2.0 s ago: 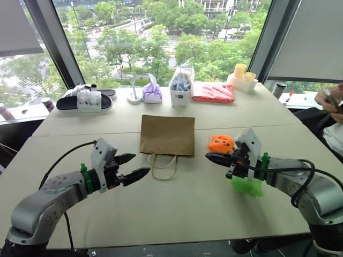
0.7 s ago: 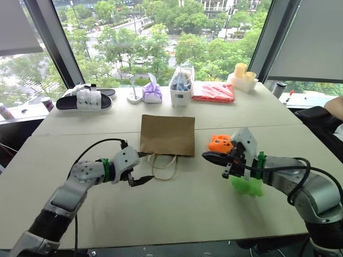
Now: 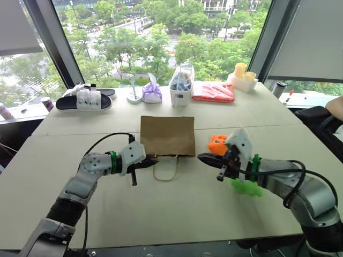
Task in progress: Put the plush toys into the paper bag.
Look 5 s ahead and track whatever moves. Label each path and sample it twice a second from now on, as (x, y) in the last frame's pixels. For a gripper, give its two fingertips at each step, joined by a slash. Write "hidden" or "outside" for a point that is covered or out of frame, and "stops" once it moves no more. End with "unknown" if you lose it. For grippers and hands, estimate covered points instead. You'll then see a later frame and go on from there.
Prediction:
orange plush toy: (221, 145) (219, 145) (219, 145) (219, 145) (218, 145) (218, 145) (217, 143) (216, 136) (186, 144) (172, 137) (172, 139)
left gripper: (159, 162)/(158, 160) (168, 144)/(167, 142) (161, 110)/(159, 108) (153, 84)/(151, 82) (160, 105)/(158, 103) (162, 113)/(160, 111) (162, 113)/(161, 112) (160, 111)/(159, 110) (162, 109)/(160, 108) (166, 109)/(165, 108) (165, 108)/(164, 107)
right gripper: (197, 157)/(199, 155) (176, 156)/(178, 154) (173, 154)/(175, 153) (177, 154)/(178, 152) (188, 151)/(193, 147) (206, 151)/(218, 140) (209, 148)/(219, 137) (209, 140)/(212, 134) (182, 149)/(184, 145) (168, 142)/(172, 138) (174, 147)/(184, 137)

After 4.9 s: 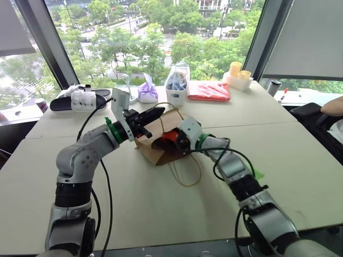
brown paper bag: (167, 137) (169, 138) (170, 138) (170, 139) (168, 138) (167, 137) (166, 137) (167, 137) (168, 138) (175, 130) (181, 126)
orange plush toy: (172, 138) (171, 143) (170, 146) (169, 146) (168, 146) (164, 142) (163, 141) (164, 142) (165, 142) hidden hidden
green plush toy: (244, 178) (246, 178) (252, 177) (233, 156) (192, 143) (177, 135) (175, 136) (175, 139) (175, 143) (178, 131) (180, 124)
left gripper: (165, 108)/(163, 107) (166, 109)/(165, 108) (167, 110)/(166, 109) (169, 111)/(167, 110) (170, 107)/(169, 106) (170, 105)/(169, 104) (171, 104)/(169, 103) (171, 105)/(169, 104) (171, 105)/(169, 104) (167, 97)/(165, 96) (163, 92)/(162, 91)
right gripper: (167, 142)/(176, 133) (201, 167)/(213, 153) (236, 186)/(249, 171) (223, 159)/(228, 153) (184, 146)/(188, 143) (170, 141)/(174, 136) (173, 146)/(180, 140) (185, 154)/(189, 150) (196, 162)/(198, 160) (204, 134)/(205, 132) (207, 112)/(209, 110)

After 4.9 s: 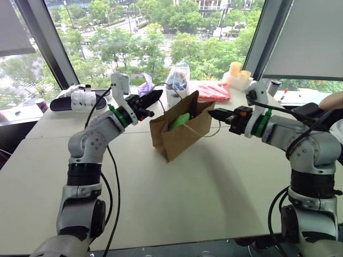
brown paper bag: (181, 126) (183, 129) (186, 133) (188, 134) (188, 134) (188, 134) (188, 134) (188, 133) (189, 133) (193, 138) (195, 149)
green plush toy: (180, 124) hidden hidden hidden (186, 135) (186, 135) (186, 135) hidden hidden hidden hidden
left gripper: (163, 90)/(162, 89) (163, 98)/(161, 97) (162, 106)/(160, 105) (160, 114)/(155, 113) (161, 126)/(154, 123) (169, 140)/(159, 133) (173, 143)/(162, 135) (178, 141)/(164, 134) (178, 138)/(171, 135) (174, 140)/(172, 138) (172, 148)/(170, 147)
right gripper: (207, 111)/(209, 110) (207, 113)/(208, 112) (206, 115)/(208, 113) (215, 102)/(220, 100) (227, 99)/(234, 98) (213, 126)/(218, 125) (187, 141)/(189, 139) (184, 142)/(186, 140) (205, 145)/(207, 144) (241, 144)/(242, 143) (251, 143)/(253, 142)

